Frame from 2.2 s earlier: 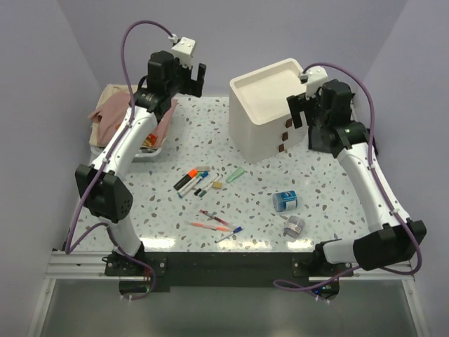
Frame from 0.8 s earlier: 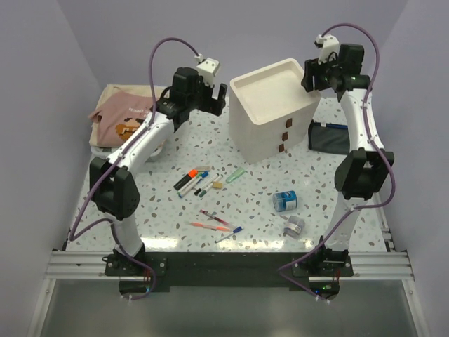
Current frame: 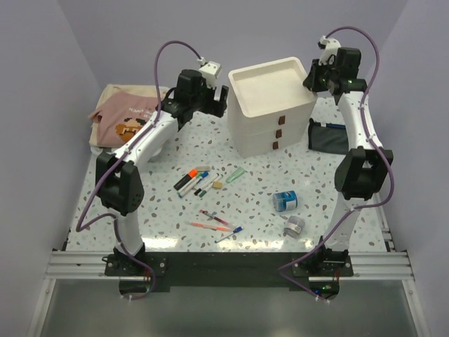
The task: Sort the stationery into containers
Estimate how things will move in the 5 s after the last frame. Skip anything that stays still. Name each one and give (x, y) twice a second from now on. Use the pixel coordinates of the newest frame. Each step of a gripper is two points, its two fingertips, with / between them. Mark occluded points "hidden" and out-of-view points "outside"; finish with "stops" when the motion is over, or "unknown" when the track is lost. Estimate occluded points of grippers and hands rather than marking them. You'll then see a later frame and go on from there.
cream three-drawer organizer: (271, 107) (268, 102) (265, 99) (264, 93) (263, 90) stops
cream drawer with brown handle: (267, 138) (264, 136) (261, 134) (260, 128) (259, 124) stops
robot's left gripper: (205, 98)/(226, 106) (200, 93)/(222, 101) (198, 95)/(220, 103) (196, 94)/(219, 102) (196, 94)/(218, 102) (194, 95)/(217, 103) (174, 108)/(200, 116) (141, 138)/(168, 141) (136, 139)/(163, 141) (136, 142)/(162, 143) (139, 142)/(165, 144)
robot's right gripper: (305, 83)/(307, 83) (300, 84)/(303, 85) (299, 82)/(302, 83) (297, 75)/(301, 76) (297, 71)/(300, 72) (292, 70)/(306, 74) (269, 114)/(286, 115) (253, 127)/(268, 127) (246, 127)/(257, 126) (248, 125)/(263, 124) (252, 124)/(265, 124)

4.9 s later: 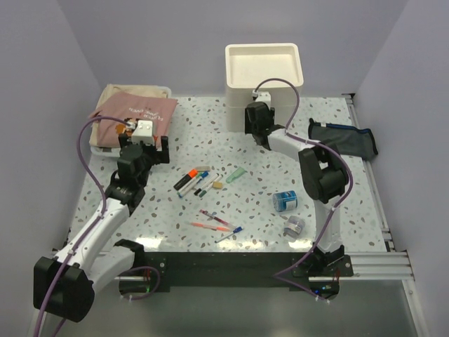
robot's right gripper: (252, 125)/(266, 125) (251, 130)/(267, 130) (249, 125)/(263, 124) (250, 123)/(261, 122) (252, 124)/(260, 124) (257, 124)/(257, 124) (255, 139)/(263, 138) (249, 128)/(259, 127) (252, 125)/(261, 124) (257, 124)/(258, 124) (262, 133)/(262, 133)

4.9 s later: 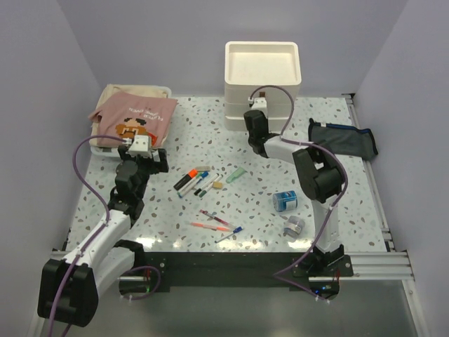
cream drawer with brown handle: (259, 121) (260, 132) stops
robot's left gripper: (140, 149)/(165, 151) (141, 149)/(166, 152) (142, 150)/(167, 153) (149, 131)/(174, 143) (165, 140)/(185, 157) (172, 151)/(189, 170) (178, 153)/(193, 172) (180, 157)/(192, 172) (181, 164)/(192, 178) (190, 155)/(200, 166) (198, 157)/(203, 169)
robot's right gripper: (261, 128)/(261, 128) (262, 149)/(262, 149) (251, 156)/(271, 153) (257, 169)/(276, 155) (250, 175)/(259, 154) (249, 172)/(255, 151) (265, 177)/(274, 156) (266, 176)/(276, 155) (271, 170)/(285, 151) (269, 172)/(280, 153) (269, 172)/(280, 153)

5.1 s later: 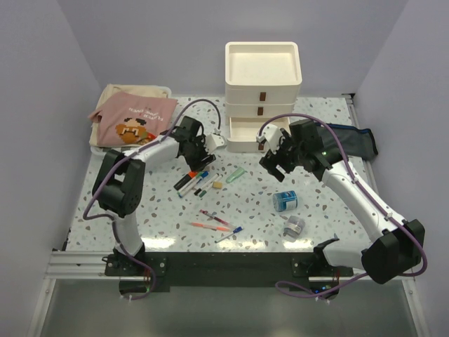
small grey eraser: (203, 168) (203, 168) hidden (217, 142) hidden hidden hidden hidden hidden hidden hidden
robot's left gripper: (198, 157)/(203, 169) (201, 162)/(205, 172) (205, 168)/(206, 171) (228, 128)/(229, 133) (246, 124)/(247, 130) (240, 115)/(245, 127) (218, 172)/(220, 182) (216, 182)/(215, 191) (219, 180)/(218, 189) (220, 183)/(220, 190) (226, 177)/(226, 180)
robot's right gripper: (269, 172)/(280, 153) (270, 171)/(281, 152) (271, 170)/(282, 152) (283, 160)/(299, 145) (290, 155)/(308, 141) (291, 157)/(309, 144) (289, 162)/(308, 150) (289, 165)/(308, 153) (290, 169)/(308, 157) stops

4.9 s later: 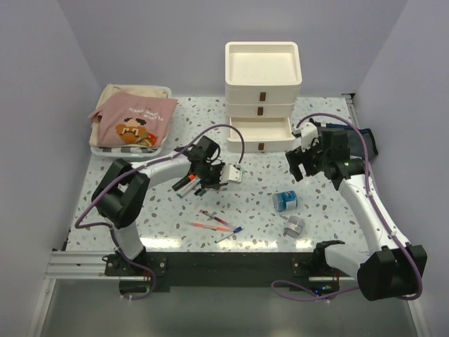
light green highlighter: (236, 175) (236, 175) (236, 175) (236, 175) (236, 175) (236, 175) (236, 175) (232, 167) (221, 157) stops
robot's left gripper: (220, 186)/(220, 188) (250, 130)/(250, 133) (257, 125)/(257, 128) (244, 116)/(249, 130) (167, 112)/(191, 127) (146, 144)/(170, 149) (147, 141)/(170, 146) (152, 133)/(175, 139) (153, 122)/(176, 129) (149, 120)/(173, 127) (148, 120)/(173, 127)
robot's right gripper: (291, 170)/(309, 158) (291, 167)/(309, 156) (292, 164)/(311, 152) (288, 161)/(305, 148) (249, 171)/(248, 156) (242, 178)/(233, 166) (238, 180)/(231, 171) (236, 170)/(236, 170) (238, 155)/(235, 144) (214, 152)/(220, 141) (212, 154)/(219, 145)

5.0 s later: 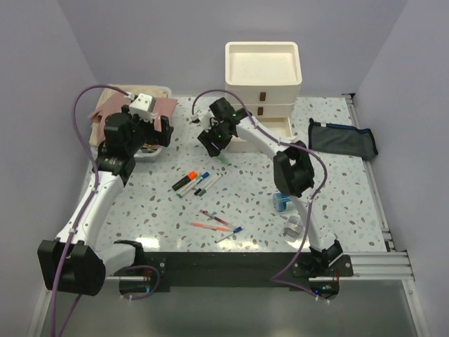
cream drawer with brown handle: (260, 134) (260, 133) (260, 132) (259, 131) (259, 131) (259, 131) (259, 131) (259, 131) (259, 129) (259, 125) (259, 121)
light green highlighter: (222, 158) (222, 158) (222, 157) (231, 132) (256, 124) (260, 131) (261, 131) hidden hidden hidden hidden
robot's right gripper: (211, 155)/(218, 146) (213, 158)/(220, 149) (216, 155)/(217, 153) (221, 130)/(223, 126) (248, 123)/(250, 119) (250, 133)/(252, 124) (253, 125)/(253, 125) (254, 140)/(254, 140) (254, 137)/(254, 137) (258, 128)/(258, 128) (256, 122)/(256, 122)

